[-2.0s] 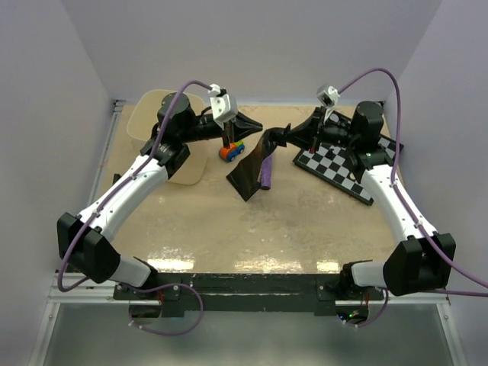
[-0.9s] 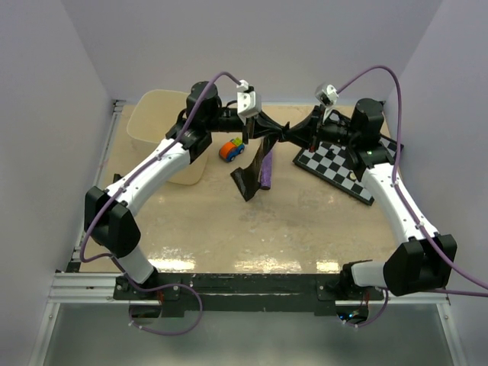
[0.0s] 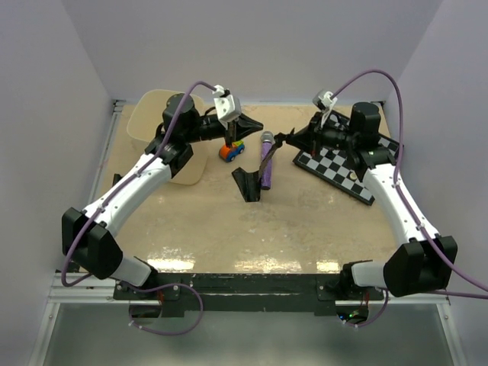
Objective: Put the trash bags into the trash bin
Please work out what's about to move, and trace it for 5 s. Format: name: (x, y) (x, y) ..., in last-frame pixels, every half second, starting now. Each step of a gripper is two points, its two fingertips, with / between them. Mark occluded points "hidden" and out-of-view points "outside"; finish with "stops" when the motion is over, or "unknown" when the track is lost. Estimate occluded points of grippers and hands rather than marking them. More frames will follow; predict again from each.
unfolded black trash bag: (255, 173) (253, 173) (253, 172) (253, 170) (253, 169) (253, 169) (253, 169) (254, 168) (255, 166) (258, 163) (257, 163)
robot's left gripper: (263, 126)/(263, 126) (268, 129)/(269, 144) (271, 140)/(271, 151) (273, 144)/(273, 144) (268, 141)/(268, 141) (267, 148)/(267, 148) (267, 148)/(267, 148) (268, 147)/(268, 147) (267, 147)/(267, 147) (261, 134)/(261, 134) (261, 133)/(261, 133)
robot's right gripper: (286, 140)/(286, 140) (278, 145)/(278, 145) (277, 144)/(277, 144) (278, 145)/(278, 145) (280, 155)/(284, 142) (272, 153)/(274, 138) (272, 153)/(273, 142) (273, 159)/(273, 144) (268, 152)/(268, 149) (275, 153)/(275, 153) (274, 161)/(274, 160)

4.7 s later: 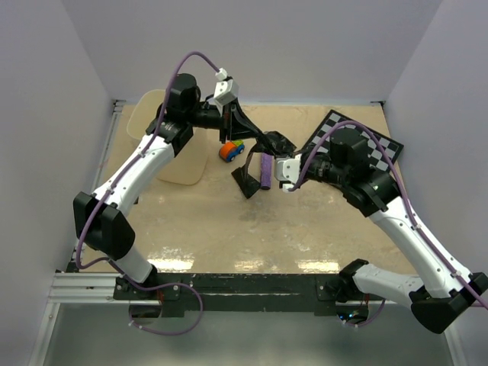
unfolded black trash bag: (261, 160) (255, 165) (252, 167) (253, 165) (253, 164) (252, 164) (251, 160) (254, 153) (263, 140) (266, 132) (264, 131)
robot's left gripper: (261, 133)/(261, 133) (258, 130)/(258, 130) (252, 134)/(252, 134) (251, 135)/(251, 135) (251, 134)/(251, 134) (251, 134)/(251, 134) (254, 134)/(254, 134) (230, 96)/(239, 110) (278, 123)/(283, 136) (281, 91)/(290, 101) (268, 94)/(269, 95)
robot's right gripper: (274, 157)/(274, 157) (275, 173)/(275, 170) (280, 144)/(283, 135) (263, 142)/(267, 128) (258, 142)/(262, 128) (256, 139)/(259, 129) (250, 142)/(251, 137) (271, 113)/(271, 113) (285, 93)/(285, 93) (286, 96)/(286, 96) (295, 102)/(295, 102)

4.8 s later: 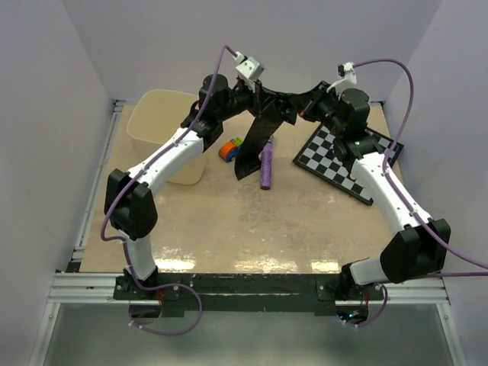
unfolded black trash bag: (263, 131) (266, 132) (268, 133) (271, 133) (273, 133) (275, 136) (273, 133) (279, 119) (282, 124) (285, 130) (285, 135)
robot's left gripper: (276, 94)/(276, 94) (258, 93)/(266, 100) (283, 108)/(283, 108) (293, 103)/(293, 103) (290, 96)/(290, 96) (285, 114)/(285, 114) (289, 95)/(289, 95) (282, 132)/(282, 132) (269, 110)/(274, 123) (279, 104)/(287, 119) (276, 95)/(285, 109)
robot's right gripper: (292, 97)/(292, 97) (302, 101)/(302, 101) (300, 103)/(300, 103) (299, 100)/(299, 100) (296, 98)/(296, 98) (295, 95)/(295, 95) (292, 96)/(292, 96) (297, 79)/(297, 79) (296, 90)/(296, 90) (298, 90)/(298, 90) (300, 93)/(300, 93)

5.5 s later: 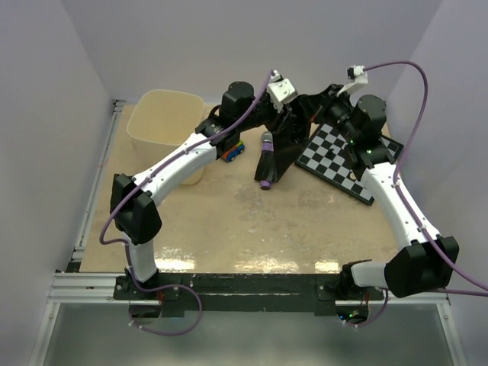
unfolded black trash bag: (287, 139) (280, 137) (280, 134) (279, 133) (279, 135) (282, 131) (283, 132) (280, 133) (268, 136) (265, 131) (264, 132)
robot's left gripper: (288, 105)/(295, 115) (288, 104)/(288, 104) (282, 100)/(282, 100) (285, 101)/(285, 101) (283, 103)/(283, 103) (275, 105)/(275, 105) (273, 106)/(273, 106) (259, 93)/(259, 93) (259, 89)/(259, 89) stops
robot's right gripper: (300, 97)/(300, 97) (299, 102)/(305, 102) (303, 109)/(311, 107) (296, 116)/(299, 115) (295, 120)/(295, 120) (309, 118)/(309, 118) (312, 134)/(312, 134) (312, 140)/(324, 140) (275, 143)/(296, 124) (266, 133)/(285, 118) (276, 122)/(284, 116)

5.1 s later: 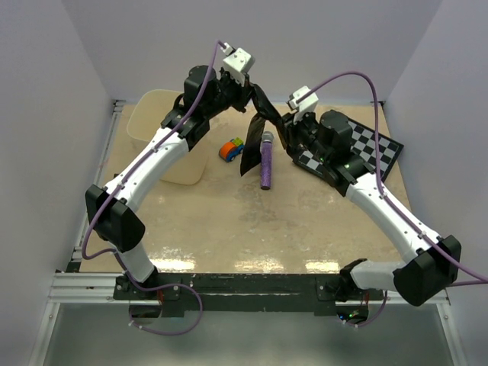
unfolded black trash bag: (263, 132) (260, 138) (256, 143) (255, 146) (263, 132) (269, 132) (273, 131) (279, 127) (292, 134) (304, 148) (314, 143)
robot's left gripper: (257, 87)/(257, 87) (256, 85)/(260, 88) (219, 84)/(226, 88) (281, 149)/(281, 149) (272, 113)/(283, 118) (279, 116)/(279, 116) (264, 125)/(264, 125) (246, 138)/(246, 138) (226, 144)/(226, 144) (273, 147)/(274, 165) (311, 165)/(312, 179)
robot's right gripper: (277, 121)/(283, 117) (278, 120)/(278, 120) (271, 106)/(271, 106) (272, 112)/(272, 112) (278, 109)/(278, 109) (283, 111)/(283, 111) (302, 105)/(302, 105) (325, 95)/(325, 95) (335, 108)/(335, 108) (324, 112)/(324, 112) (323, 103)/(323, 103)

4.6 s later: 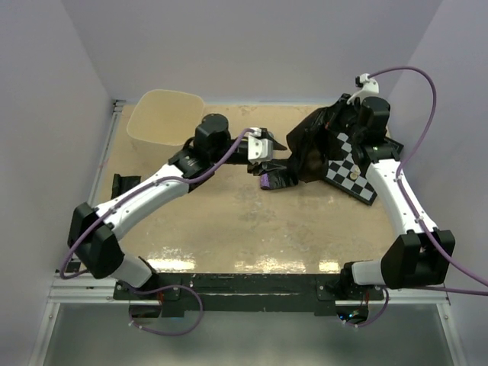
unfolded black trash bag: (307, 152) (316, 139) (320, 125) (321, 121) (319, 127) (327, 134) (328, 133) (330, 132) (327, 132) (296, 133) (291, 135)
robot's left gripper: (286, 150)/(287, 166) (318, 164)/(320, 180) (330, 138)/(342, 157) (333, 134)/(341, 142) (297, 167)/(297, 167) (304, 157)/(309, 177) (336, 157)/(336, 178) (338, 153)/(335, 169) (334, 155)/(334, 155) (283, 119)/(283, 119) (254, 133)/(254, 133)
robot's right gripper: (323, 111)/(323, 111) (323, 100)/(323, 100) (324, 92)/(324, 92) (325, 89)/(325, 89) (338, 87)/(338, 87) (336, 93)/(336, 93) (337, 87)/(337, 87) (341, 86)/(341, 86) (341, 87)/(341, 87) (342, 104)/(342, 104) (342, 108)/(342, 108)

